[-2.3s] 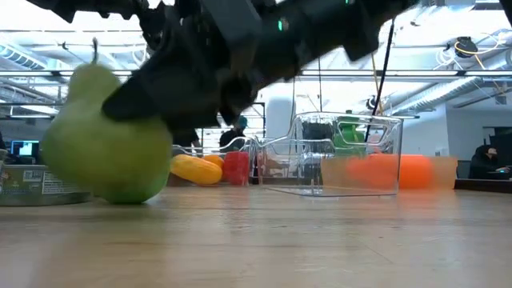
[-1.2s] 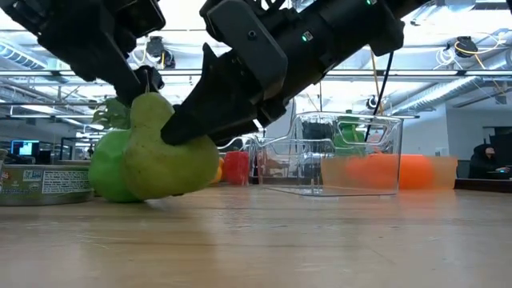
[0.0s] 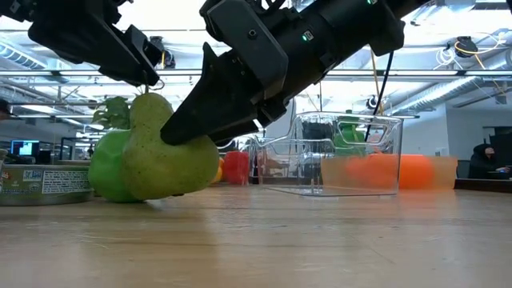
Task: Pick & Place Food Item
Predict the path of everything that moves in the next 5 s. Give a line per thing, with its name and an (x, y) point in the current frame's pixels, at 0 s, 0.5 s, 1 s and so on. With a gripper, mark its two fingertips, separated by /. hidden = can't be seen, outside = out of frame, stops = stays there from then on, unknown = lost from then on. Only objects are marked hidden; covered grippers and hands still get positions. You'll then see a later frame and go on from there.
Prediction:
green pear: (169, 151) (169, 151) (165, 144) (187, 161) (191, 166) (189, 165) (188, 165) (191, 159) (188, 158) (181, 162) (181, 162)
robot's left gripper: (156, 80)/(137, 69) (151, 80)/(140, 74) (163, 77)/(163, 77) (175, 50)/(173, 49) (169, 74)/(149, 53) (193, 85)/(166, 70) (190, 91)/(175, 82) (185, 93)/(180, 91) (195, 83)/(195, 83) (178, 10)/(176, 8) (191, 85)/(166, 61)
robot's right gripper: (163, 140)/(183, 145) (163, 140)/(183, 145) (163, 139)/(183, 144) (156, 132)/(181, 140) (158, 134)/(181, 141) (158, 133)/(181, 141) (157, 133)/(180, 140) (157, 133)/(180, 140) (157, 133)/(180, 140) (175, 78)/(193, 94) (175, 78)/(192, 94)

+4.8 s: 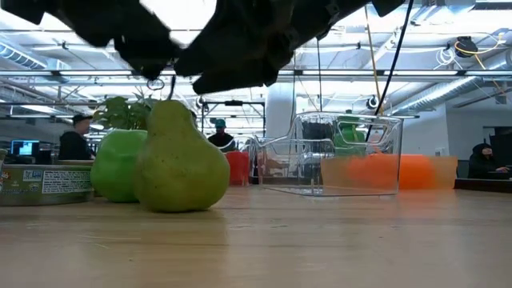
green pear: (181, 162) (181, 162) (181, 157) (183, 132) (185, 108) (195, 105) (211, 117) (226, 129) (230, 159) (232, 166) (232, 166)
robot's left gripper: (182, 51)/(165, 31) (200, 115)/(177, 100) (189, 99)/(173, 87) (180, 96)/(174, 92) (177, 87)/(177, 86) (198, 25)/(198, 25) (216, 52)/(216, 52) (229, 102)/(230, 102) (234, 131)/(235, 131) (240, 133)/(242, 131) (232, 106)/(237, 102)
robot's right gripper: (175, 77)/(192, 93) (176, 80)/(193, 95) (176, 80)/(194, 96) (176, 80)/(194, 96) (179, 80)/(196, 94) outside/(242, 18) (243, 22)/(251, 40) (248, 31)/(255, 47) stops

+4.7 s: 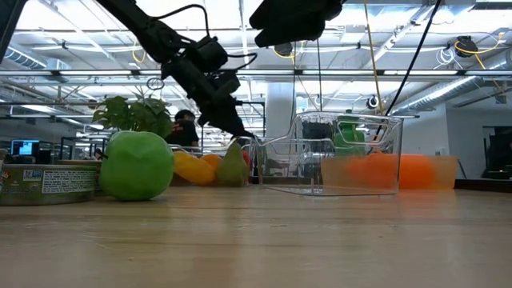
green apple: (137, 166) (137, 166) (137, 166) (137, 166) (136, 166) (132, 166) (130, 149) (145, 126) (167, 112) (178, 100) (188, 88)
green Van Camp's can: (43, 186) (43, 186) (43, 186) (43, 186) (43, 186) (34, 186) (25, 186) stops
robot's left gripper: (241, 133)/(244, 131) (215, 81)/(220, 70) (169, 79)/(165, 66) (145, 52)/(134, 34) (147, 52)/(138, 35) (147, 52)/(137, 35) (147, 51)/(138, 34) (141, 33)/(121, 11) (149, 36)/(130, 18) (181, 58)/(172, 50) (179, 63)/(171, 57)
robot's right gripper: (247, 30)/(254, 46) (248, 31)/(255, 47) (232, 23)/(243, 46) (191, 26)/(201, 52) (143, 136)/(156, 142) (126, 165)/(141, 161) (121, 149)/(138, 151) (127, 103)/(144, 113) (172, 92)/(191, 99) (186, 69)/(204, 84) (185, 65)/(204, 81)

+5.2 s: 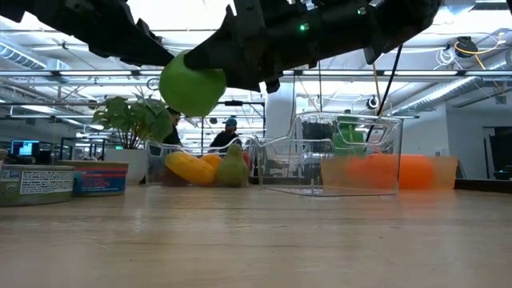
green apple: (193, 83) (189, 88) (191, 69) (189, 92) (186, 140) (187, 146) (188, 149) stops
robot's left gripper: (177, 62)/(173, 59) (179, 65)/(179, 65) (183, 49)/(183, 49) (188, 72)/(188, 72) (188, 123)/(188, 123) (191, 136)/(191, 136) (193, 134)/(193, 134) (194, 133)/(195, 133) (193, 123)/(199, 124) (175, 62)/(176, 52) (73, 102)/(69, 81)
robot's right gripper: (185, 65)/(203, 80) (183, 63)/(204, 81) (211, 36)/(226, 55) (249, 40)/(258, 59) (249, 51)/(261, 68) (249, 52)/(261, 69) (249, 52)/(261, 69) (249, 52)/(261, 69) (249, 52)/(261, 69) (250, 49)/(261, 67) (249, 5)/(253, 42)

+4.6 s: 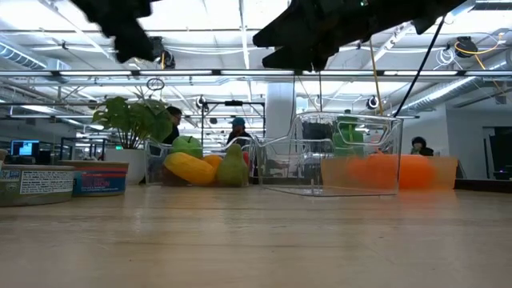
green Van Camp's can: (25, 186) (25, 186) (25, 186) (25, 186) (53, 185) (123, 184) (166, 183) (166, 183) (175, 183) (196, 184) (217, 185)
blue and red salmon can: (92, 178) (92, 178) (92, 178) (92, 178) (92, 179) (94, 179) (94, 179) (102, 179) (119, 179) (135, 180) (151, 180)
robot's left gripper: (159, 60)/(158, 49) (54, 122)/(50, 102) (27, 124)/(16, 100) outside outside (90, 171)/(88, 171) (133, 108)/(133, 107) (98, 155)/(106, 156) (162, 163)/(168, 153) (157, 124)/(157, 118) (135, 164)/(140, 164)
robot's right gripper: (250, 46)/(260, 65) outside/(252, 33) outside/(252, 27) outside/(252, 26) outside/(251, 21) outside/(250, 20) outside/(251, 24) outside/(251, 24) outside/(251, 23) outside/(252, 27) outside/(252, 26)

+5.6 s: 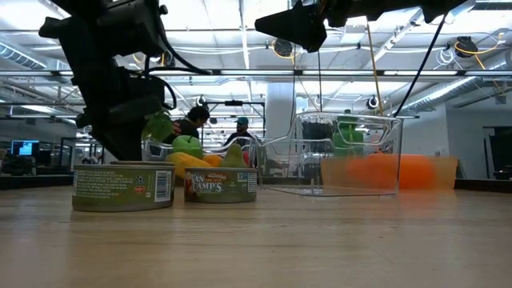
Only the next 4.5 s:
blue and red salmon can: (142, 179) (152, 180) (137, 179) (128, 179) (126, 179) (126, 179) (127, 179) (127, 179) (119, 179) (140, 180)
robot's left gripper: (117, 175)/(123, 178) (122, 182)/(124, 182) (128, 163)/(128, 163) (122, 146)/(123, 145) (88, 157)/(94, 157) (98, 156)/(104, 155) (93, 175)/(102, 175) (84, 185)/(97, 185) (59, 172)/(71, 171) (106, 180)/(112, 168)

